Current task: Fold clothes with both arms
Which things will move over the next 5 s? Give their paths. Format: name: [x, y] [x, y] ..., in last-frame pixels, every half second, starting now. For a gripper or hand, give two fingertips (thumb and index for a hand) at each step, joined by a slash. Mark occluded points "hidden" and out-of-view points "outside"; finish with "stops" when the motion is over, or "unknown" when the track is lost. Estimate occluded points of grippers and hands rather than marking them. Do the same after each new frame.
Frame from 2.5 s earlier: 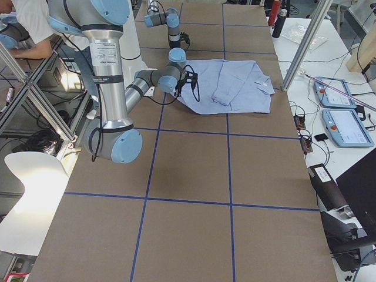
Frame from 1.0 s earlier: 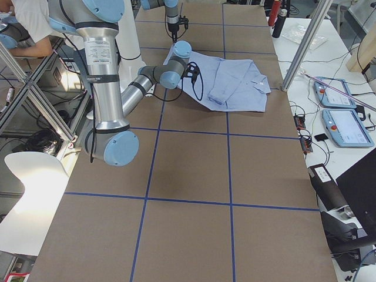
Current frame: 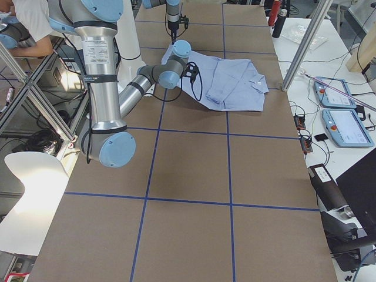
robot's right gripper: [174, 84]/[174, 85] [175, 87]/[175, 87] [176, 88]/[176, 88] [177, 88]/[177, 89] [177, 88]/[177, 88] [179, 86]/[179, 86] [180, 87]/[179, 87] [182, 87]/[182, 88] [183, 88]/[183, 88] [183, 87]/[183, 87] [180, 86]/[180, 86]

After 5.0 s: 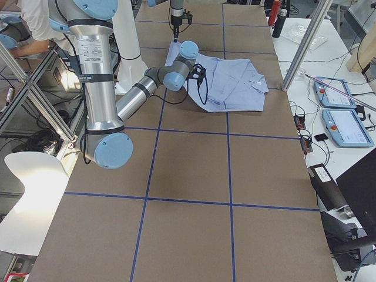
light blue shirt: [220, 82] [214, 82] [207, 82] [205, 83] [207, 84] [210, 84] [214, 85] [218, 86] [221, 85] [223, 85] [224, 85]
robot's left gripper: [176, 42]/[176, 43] [173, 40]/[173, 40] [169, 37]/[169, 37] [166, 38]/[166, 38] [168, 42]/[168, 42] [175, 42]/[175, 42] [194, 40]/[194, 40] [208, 41]/[208, 41] [219, 43]/[219, 43] [231, 45]/[231, 45] [236, 49]/[236, 49]
robot's right gripper: [181, 86]/[181, 86] [174, 86]/[173, 86] [163, 89]/[163, 89] [160, 91]/[160, 91] [166, 90]/[166, 90] [182, 89]/[182, 89] [198, 87]/[198, 87] [217, 89]/[217, 89] [229, 92]/[229, 92] [234, 94]/[234, 94] [243, 95]/[243, 95]

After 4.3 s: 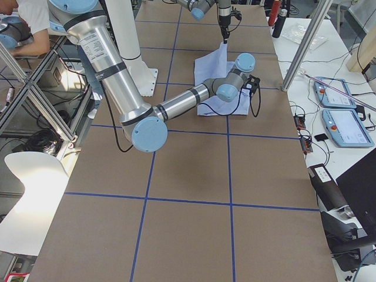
robot's left gripper: [225, 44]/[225, 44] [234, 48]/[235, 48] [236, 50]/[236, 50] [236, 51]/[236, 51] [236, 52]/[236, 52] [236, 51]/[236, 51] [235, 47]/[238, 51] [234, 43]/[238, 47] stops
robot's right gripper: [232, 93]/[232, 93] [239, 95]/[239, 95] [245, 95]/[245, 95] [247, 98]/[246, 98] [246, 97]/[246, 98] [246, 97]/[246, 97] [247, 95]/[242, 106] [227, 94]/[222, 107] [213, 101]/[209, 113] [211, 104]/[208, 115] [210, 108]/[209, 112]

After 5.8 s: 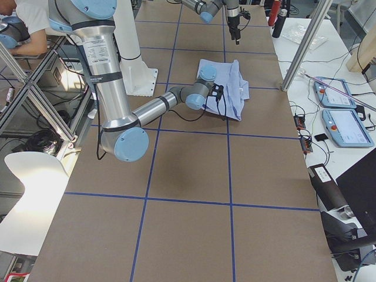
light blue shirt: [221, 89] [204, 97] [188, 103] [185, 105] [185, 105] [185, 105] [185, 105] [185, 105] [186, 103] [191, 98] [198, 94]
robot's left gripper: [233, 41]/[237, 45] [233, 41]/[237, 45] [232, 40]/[236, 44] [224, 41]/[228, 45] [197, 57]/[200, 61] [185, 67]/[188, 71] [185, 69]/[189, 74] [188, 70]/[190, 73] [189, 71]/[190, 72] [196, 64]/[196, 64] [217, 64]/[217, 64]
robot's right gripper: [200, 101]/[200, 101] [176, 102]/[176, 103] [153, 105]/[153, 105] [155, 97]/[153, 105] [182, 83]/[179, 98] [191, 77]/[189, 93] [192, 76]/[190, 92] [193, 78]/[190, 93] [193, 79]/[191, 95] [194, 80]/[192, 96] [196, 80]/[193, 96]

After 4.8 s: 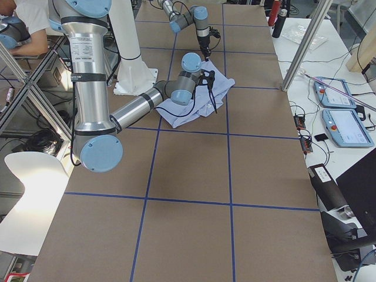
light blue shirt: [194, 95] [207, 91] [217, 89] stops
robot's left gripper: [207, 62]/[207, 62] [233, 68]/[233, 68] [249, 69]/[249, 69] [252, 68]/[253, 68] [249, 58]/[254, 60] [236, 46]/[240, 49] [233, 45]/[237, 48] stops
robot's right gripper: [195, 80]/[192, 96] [197, 81]/[194, 96] [199, 81]/[196, 96] [203, 81]/[201, 96] [211, 76]/[211, 90] [214, 79]/[216, 89] [214, 87]/[217, 95] [213, 92]/[216, 99] [212, 95]/[216, 101] [214, 97]/[219, 103] [217, 105]/[222, 111]

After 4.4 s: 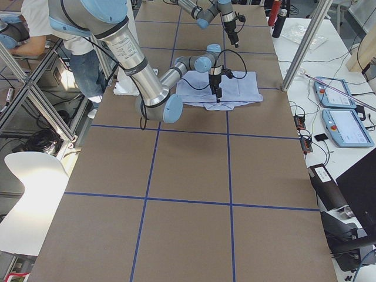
human hand: outside outside outside outside [56, 57]/[55, 61] [59, 58]/[58, 63] [64, 60]/[64, 65] [69, 63]/[70, 67] stops
robot's left gripper: [233, 45]/[236, 48] [233, 45]/[237, 48] [233, 45]/[237, 48] [233, 45]/[237, 48] [233, 46]/[237, 48] [233, 46]/[236, 49] [233, 46]/[236, 49] [232, 47]/[236, 49] [232, 46]/[236, 49] [230, 46]/[233, 48] [211, 55]/[214, 56]
robot's right gripper: [214, 96]/[218, 102] [216, 103]/[222, 109] [219, 106]/[225, 112] [213, 93]/[220, 99] [207, 94]/[213, 100] [204, 97]/[210, 103] [203, 98]/[210, 105] [209, 104]/[216, 110] [214, 111]/[221, 118] [217, 102]/[224, 110] [212, 89]/[216, 100]

